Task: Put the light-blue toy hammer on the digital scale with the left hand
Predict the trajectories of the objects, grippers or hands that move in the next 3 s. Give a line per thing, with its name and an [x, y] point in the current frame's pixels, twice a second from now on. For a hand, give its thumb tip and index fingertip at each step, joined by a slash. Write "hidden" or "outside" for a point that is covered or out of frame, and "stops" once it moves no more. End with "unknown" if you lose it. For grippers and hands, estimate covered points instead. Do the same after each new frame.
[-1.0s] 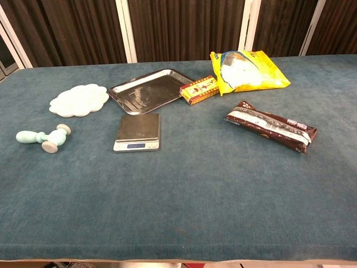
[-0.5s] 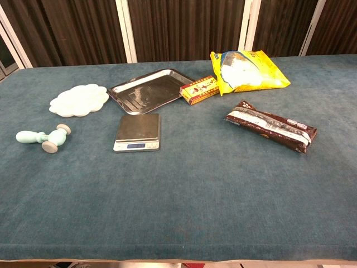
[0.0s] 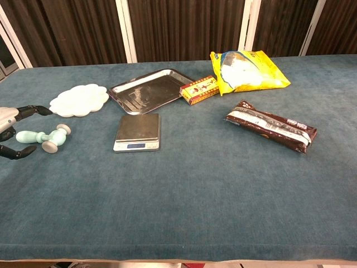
light-blue toy hammer: [46, 138] [45, 138] [51, 129] [68, 109] [126, 111] [129, 121] [131, 122]
robot hand: [36, 147]/[52, 113] [35, 145]/[40, 130] [43, 136]/[42, 127] [59, 117]/[57, 108] [118, 118]/[114, 109] [120, 128]/[117, 118] [123, 125]/[123, 107]

